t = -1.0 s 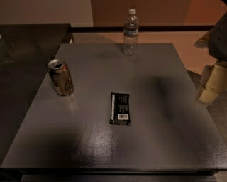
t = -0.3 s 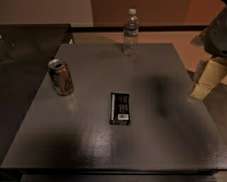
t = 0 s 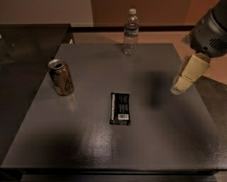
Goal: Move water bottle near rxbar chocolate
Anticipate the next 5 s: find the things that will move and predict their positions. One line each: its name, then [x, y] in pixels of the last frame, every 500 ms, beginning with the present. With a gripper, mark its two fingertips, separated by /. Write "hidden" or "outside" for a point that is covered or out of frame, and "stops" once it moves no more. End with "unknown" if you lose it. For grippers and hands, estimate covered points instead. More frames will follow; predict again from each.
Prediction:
clear plastic water bottle: [131, 34] [131, 34] [131, 34] [131, 34] [131, 34] [131, 34] [131, 34] [131, 33] [132, 32] [137, 33] [144, 36]
robot gripper: [175, 92]/[183, 41] [155, 82]/[170, 44] [142, 70]/[158, 47] [135, 60]/[150, 43] [129, 54]/[143, 39] [125, 49]/[136, 36] [123, 42]/[131, 33] [122, 36]/[128, 30] [125, 32]/[128, 27] [131, 33]/[134, 27] [137, 37]/[141, 29]

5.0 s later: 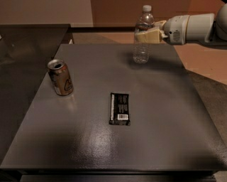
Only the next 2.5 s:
clear plastic water bottle: [144, 36] [148, 47] [149, 61] [147, 72] [145, 78] [145, 82]
robot gripper: [137, 37]/[141, 29] [142, 50]/[145, 39] [143, 66]/[146, 53] [141, 77]/[145, 63] [139, 84]/[143, 69] [140, 97]/[146, 63]

